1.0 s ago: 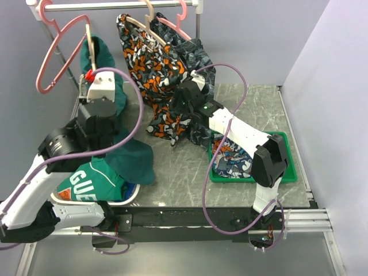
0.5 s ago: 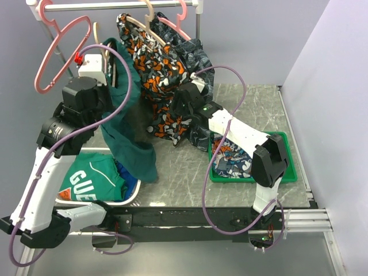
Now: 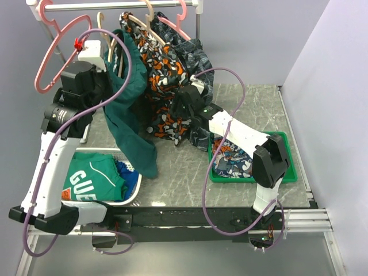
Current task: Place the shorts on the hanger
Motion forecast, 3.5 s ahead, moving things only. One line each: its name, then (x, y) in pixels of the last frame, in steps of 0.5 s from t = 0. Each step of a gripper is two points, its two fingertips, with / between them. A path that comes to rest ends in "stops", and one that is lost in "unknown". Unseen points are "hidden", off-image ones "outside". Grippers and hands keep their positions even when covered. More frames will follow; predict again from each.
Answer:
dark green shorts: (127, 101) (126, 90) (125, 82) stops
beige hanger: (112, 48) (111, 38) (110, 31) (113, 31) (115, 33) stops
orange camouflage shorts: (160, 77) (161, 79) (162, 80) (162, 80) (162, 81) stops
robot's left gripper: (110, 80)/(110, 80) (106, 66)/(107, 66) (110, 60)/(110, 60) (109, 57)/(109, 57) (113, 62)/(119, 62) (103, 66)/(128, 65) (171, 129)/(193, 137) (162, 151)/(181, 156)
robot's right gripper: (172, 108)/(184, 111) (171, 109)/(184, 112) (171, 109)/(184, 112) (169, 110)/(181, 113) (167, 110)/(180, 113) (159, 113)/(177, 116) (200, 132)/(215, 134) (215, 153)/(230, 157)

